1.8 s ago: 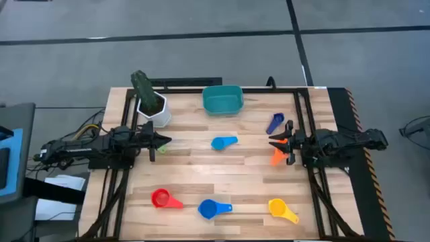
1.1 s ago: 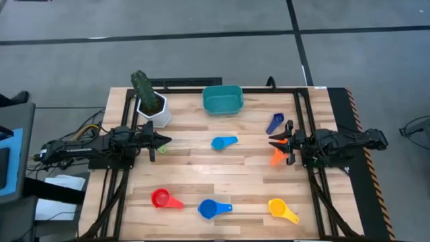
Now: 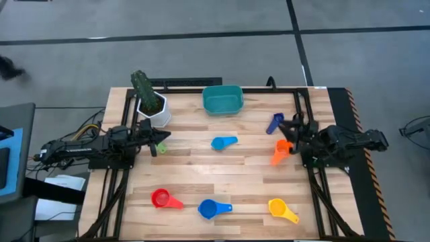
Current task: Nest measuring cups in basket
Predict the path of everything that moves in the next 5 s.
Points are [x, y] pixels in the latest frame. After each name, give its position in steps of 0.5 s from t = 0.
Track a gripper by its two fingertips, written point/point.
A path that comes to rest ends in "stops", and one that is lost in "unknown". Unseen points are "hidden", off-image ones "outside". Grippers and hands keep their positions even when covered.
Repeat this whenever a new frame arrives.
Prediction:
robot's left gripper: [171, 134]/[171, 134] [169, 127]/[169, 127] [167, 119]/[169, 124] [180, 120]/[183, 127] [189, 123]/[193, 129] [188, 135]/[192, 140] [196, 142]/[197, 149] [200, 139]/[201, 146] [191, 158]/[193, 163] [165, 184]/[167, 192] [159, 181]/[161, 189]
robot's right gripper: [278, 125]/[278, 120] [281, 112]/[283, 108] [273, 112]/[276, 107] [266, 108]/[271, 104] [260, 117]/[264, 114] [252, 113]/[256, 109] [254, 122]/[257, 119] [266, 139]/[269, 137] [268, 134]/[271, 131] [260, 129]/[264, 126] [256, 136]/[259, 132]

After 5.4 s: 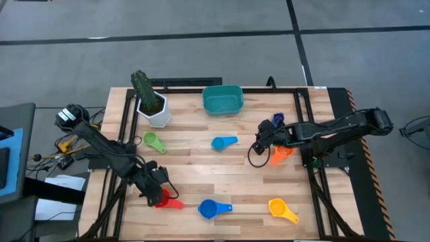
red measuring cup: [165, 199] [164, 198] [170, 193] [188, 171] [198, 168] [208, 164] [216, 151] [225, 139] [235, 128] [246, 126] [247, 124]
robot's left gripper: [162, 185]/[163, 192] [159, 191]/[159, 191] [168, 180]/[168, 180] [188, 154]/[188, 154] [205, 151]/[205, 151] [207, 148]/[207, 148] [204, 137]/[204, 141] [206, 135]/[209, 142] [224, 138]/[227, 145] [239, 136]/[240, 143] [239, 131]/[241, 137]
robot's right gripper: [255, 135]/[258, 132] [253, 135]/[257, 131] [251, 138]/[254, 134] [229, 160]/[230, 155] [215, 170]/[216, 161] [212, 172]/[213, 167] [211, 160]/[211, 160] [225, 139]/[225, 139] [236, 144]/[236, 143] [250, 141]/[250, 140] [248, 138]/[248, 138]

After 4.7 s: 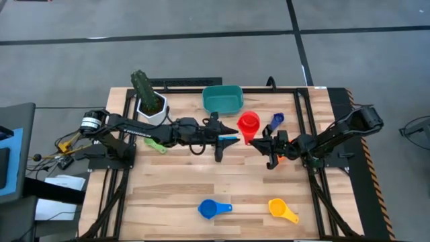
red measuring cup: [249, 126] [246, 122] [243, 124] [248, 130] [262, 142] [277, 151] [280, 147] [279, 147] [277, 149] [277, 152] [277, 154]
robot's left gripper: [239, 133]/[240, 139] [243, 134]/[244, 139] [244, 134]/[244, 135] [240, 141]/[240, 141] [247, 152]/[247, 152] [273, 161]/[273, 161] [276, 154]/[276, 154] [275, 156]/[275, 156] [273, 158]/[273, 158] stops
robot's right gripper: [249, 141]/[249, 141] [246, 138]/[246, 138] [244, 140]/[244, 139] [252, 152]/[251, 146] [268, 148]/[268, 143] [278, 154]/[277, 151] [279, 156]/[279, 153] [279, 154]/[279, 151] [280, 148]/[280, 145] [284, 144]/[285, 140] [279, 147]/[281, 139]

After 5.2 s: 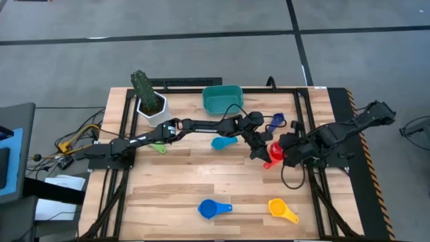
robot's left gripper: [272, 162]/[272, 162] [273, 160]/[273, 160] [275, 158]/[275, 158] [277, 154]/[277, 154] [276, 156]/[276, 156] [277, 156]/[277, 156] [277, 154]/[278, 155] [276, 153]/[277, 155] [268, 156]/[268, 158] [257, 166]/[257, 168] [227, 156]/[228, 158]
robot's right gripper: [278, 145]/[279, 141] [283, 142]/[283, 141] [285, 141]/[285, 140] [285, 143]/[290, 136] [284, 143]/[290, 135] [284, 142]/[289, 135] [284, 142]/[289, 135] [284, 145]/[289, 138] [284, 153]/[288, 147] [280, 172]/[281, 165] [277, 169]/[279, 163]

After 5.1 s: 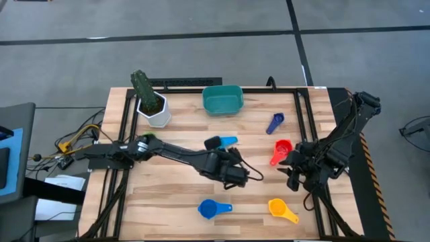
robot's left gripper: [225, 153]/[226, 155] [222, 147]/[223, 149] [224, 148]/[224, 150] [255, 179]/[255, 182] [247, 183]/[247, 185] [230, 174]/[231, 176] [225, 169]/[226, 171] [215, 152]/[216, 153] [207, 153]/[207, 156] [199, 173]/[200, 178] [191, 188]/[190, 192]
robot's right gripper: [277, 169]/[279, 163] [278, 170]/[280, 165] [277, 169]/[279, 163] [278, 170]/[279, 164] [279, 173]/[280, 166] [275, 179]/[277, 173] [273, 184]/[275, 177] [262, 164]/[264, 158] [261, 184]/[263, 179] [222, 188]/[224, 181] [206, 201]/[206, 193]

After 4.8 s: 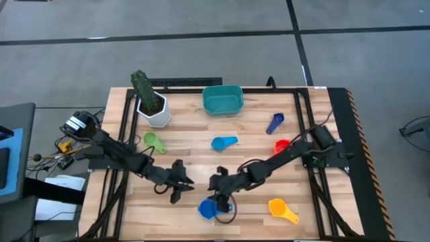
large blue measuring cup: [213, 208] [214, 206] [212, 190] [215, 176] [213, 167] [213, 165] [219, 167] [236, 167] [252, 162] [268, 155] [280, 149]
robot's left gripper: [194, 184]/[194, 189] [188, 191]/[188, 195] [190, 184]/[191, 188] [200, 168]/[201, 173] [206, 176]/[206, 181] [211, 176]/[211, 177] [213, 180]/[213, 180] [221, 178]/[221, 178] [255, 172]/[255, 172] [274, 162]/[274, 162] [271, 159]/[271, 159]
robot's right gripper: [208, 199]/[209, 190] [207, 201]/[207, 196] [211, 182]/[212, 181] [219, 165]/[220, 164] [217, 157]/[218, 157] [217, 156]/[218, 155] [223, 162]/[227, 159] [244, 174]/[250, 167] [263, 159]/[267, 154] [270, 150]/[274, 145] [273, 146]/[276, 141]

